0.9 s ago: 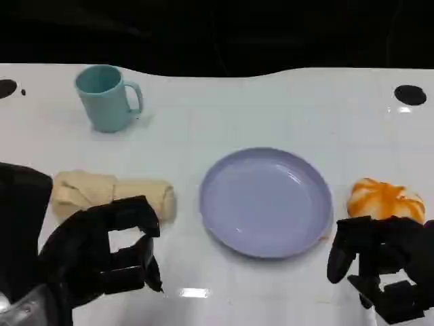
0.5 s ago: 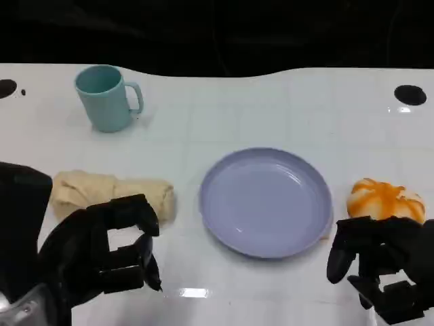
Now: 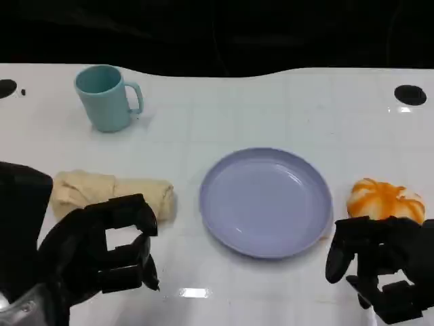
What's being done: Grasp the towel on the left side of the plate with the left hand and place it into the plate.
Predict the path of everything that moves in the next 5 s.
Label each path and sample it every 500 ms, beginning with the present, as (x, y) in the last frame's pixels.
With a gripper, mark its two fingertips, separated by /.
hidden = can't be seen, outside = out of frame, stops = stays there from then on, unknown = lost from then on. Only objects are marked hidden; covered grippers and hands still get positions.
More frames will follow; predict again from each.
rolled beige towel: (113, 198) (113, 198) (113, 198) (113, 198) (113, 198) (111, 201) (117, 194) (151, 171) (219, 184) (246, 209) (252, 191)
left black gripper: (146, 234)/(154, 234) (151, 223)/(169, 206) (146, 217)/(165, 188) (134, 215)/(147, 177) (122, 213)/(130, 166) (116, 220)/(129, 182) (120, 216)/(134, 180) (152, 194)/(169, 153) (217, 205)/(238, 162) (236, 219)/(274, 177) (237, 207)/(277, 139)
right black gripper: (347, 277)/(331, 281) (345, 276)/(329, 280) (343, 276)/(327, 279) (340, 277)/(324, 280) (337, 277)/(321, 280) stops

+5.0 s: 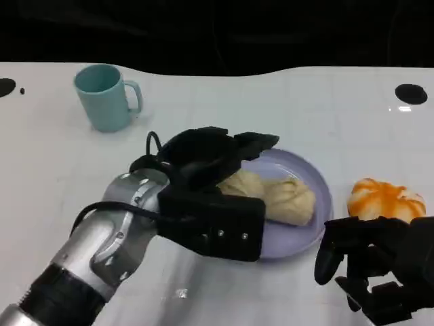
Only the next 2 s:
left black gripper: (237, 207)/(277, 139) (231, 207)/(249, 145) (180, 197)/(207, 184) (155, 228)/(171, 227) (152, 232)/(159, 231)
right black gripper: (336, 278)/(320, 283) (336, 277)/(320, 281) (338, 276)/(321, 280) (341, 275)/(325, 278) (347, 274)/(332, 278)

